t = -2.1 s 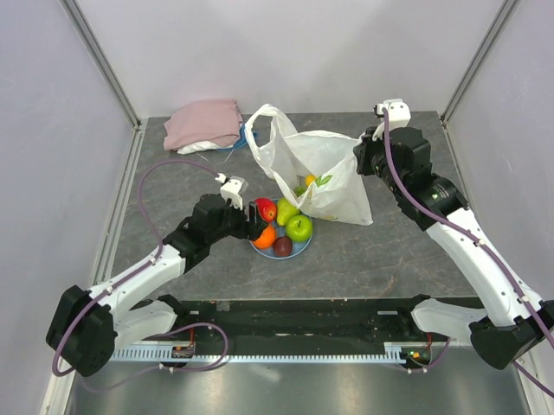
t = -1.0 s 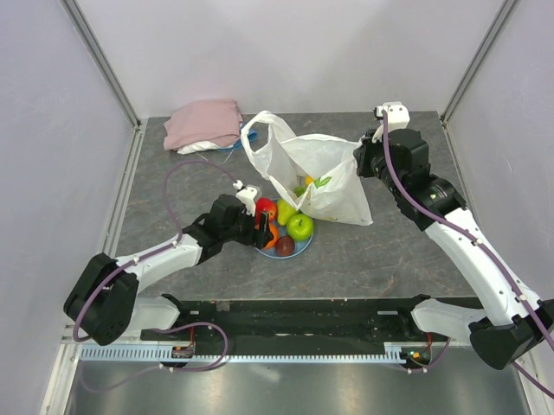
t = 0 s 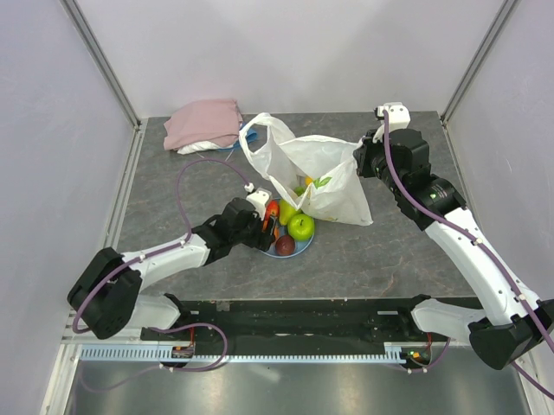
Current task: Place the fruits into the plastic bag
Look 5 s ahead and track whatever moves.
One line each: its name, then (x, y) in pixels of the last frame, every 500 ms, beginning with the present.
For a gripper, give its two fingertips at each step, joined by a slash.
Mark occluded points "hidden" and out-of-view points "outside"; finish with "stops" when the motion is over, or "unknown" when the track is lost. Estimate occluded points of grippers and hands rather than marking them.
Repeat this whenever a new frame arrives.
orange: (268, 234) (278, 206) (287, 178) (298, 158) (314, 175) (313, 179) (314, 183) hidden hidden hidden hidden
robot's left gripper: (255, 229)/(274, 238) (250, 221)/(269, 230) (258, 205)/(275, 220) (293, 151)/(311, 166) (308, 173)/(324, 186) (313, 186)/(328, 198) (311, 186)/(329, 199) (312, 176)/(332, 190) (312, 157)/(330, 177) (274, 180)/(294, 201) (241, 228)/(264, 240)

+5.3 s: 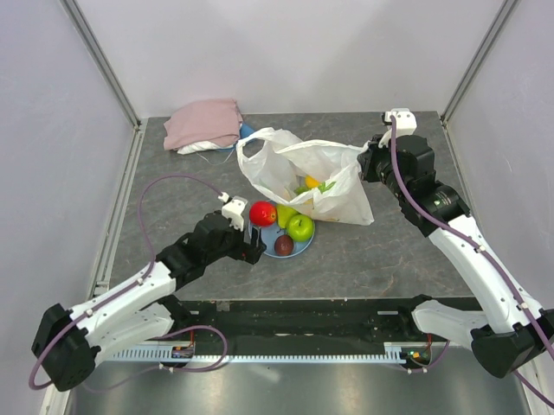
dark purple fruit: (283, 246) (284, 246) hidden hidden hidden (267, 231) (285, 193) (306, 170) hidden hidden hidden
robot's left gripper: (240, 235)/(265, 245) (260, 238)/(283, 250) (271, 234)/(293, 244) (275, 239)/(293, 248) (278, 240)/(293, 247) (261, 228)/(276, 235) (281, 179)/(298, 188) (295, 166)/(310, 172) (313, 183)/(326, 188) (309, 191)/(327, 198) (308, 188)/(329, 196)

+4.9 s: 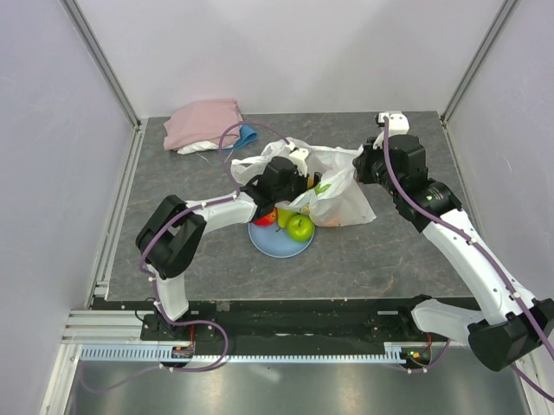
green apple: (299, 227) (299, 227) (299, 227) (299, 227) (300, 227) (300, 227) (301, 227) (302, 226) (300, 227) (291, 231) (290, 209)
robot's left gripper: (308, 190)/(328, 198) (308, 167)/(328, 178) (297, 179)/(313, 200) (256, 203)/(279, 218) (259, 227)/(280, 237) (284, 219)/(306, 230) (287, 219)/(308, 231) (290, 220)/(312, 233) (290, 221)/(310, 233) (286, 227)/(304, 242) (275, 211)/(293, 230)

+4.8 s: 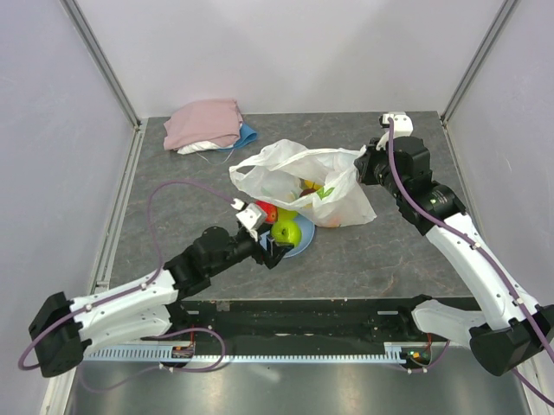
orange: (333, 218) (333, 218) (334, 217) (340, 213) (349, 208) (351, 208) stops
dark purple fruit: (308, 195) hidden hidden hidden hidden (321, 195) stops
green apple: (286, 234) (296, 185) (306, 182) (314, 194) (314, 199) hidden hidden hidden hidden hidden hidden
robot's left gripper: (275, 226)/(293, 244) (283, 166)/(305, 183) (294, 175)/(313, 188) (304, 192)/(322, 203) (305, 193)/(324, 205) (308, 186)/(327, 200) (290, 193)/(306, 219) (235, 193)/(259, 205) (234, 210)/(257, 215) (245, 205)/(267, 209) (252, 208)/(272, 212)

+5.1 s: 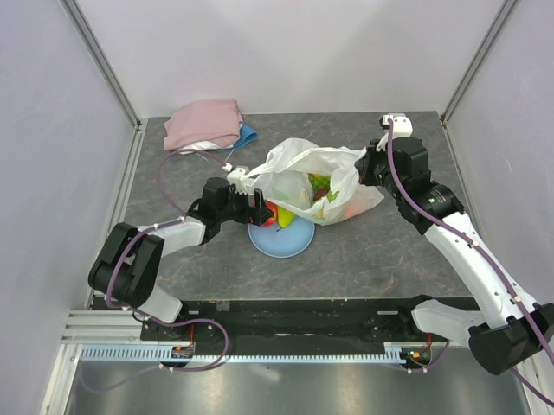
red apple: (264, 214) (259, 210) (243, 197) (221, 178) (282, 176) (313, 175) (317, 180) (319, 187) (322, 190) (316, 195) (312, 200)
robot's left gripper: (252, 208)/(272, 213) (253, 205)/(270, 209) (233, 196)/(252, 198) (209, 180)/(230, 182) (273, 153)/(291, 170) (305, 173)/(323, 186) (309, 174)/(328, 185) (313, 189)/(332, 201) (315, 192)/(336, 205) (314, 173)/(336, 189) (262, 151)/(287, 166)

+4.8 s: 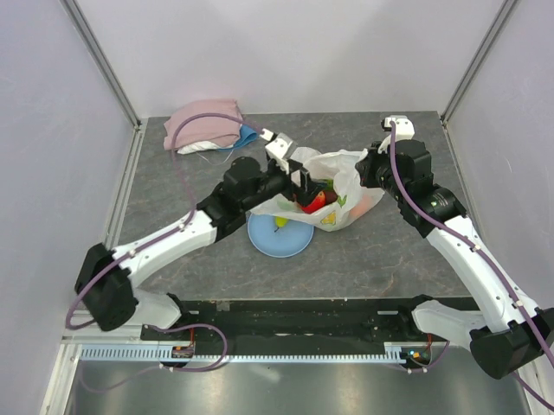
yellow-green pear: (281, 214) (281, 214) (281, 214) (282, 214) (281, 213) (279, 210) hidden hidden hidden (251, 193) (256, 162)
robot's left gripper: (303, 165)/(326, 182) (210, 159)/(237, 161) (221, 202)/(245, 202) (249, 207)/(272, 212) (264, 206)/(286, 213) (269, 209)/(289, 217) (274, 213)/(290, 219) (278, 210)/(290, 214) (269, 215)/(280, 218) (241, 202)/(254, 204) (249, 168)/(262, 174)

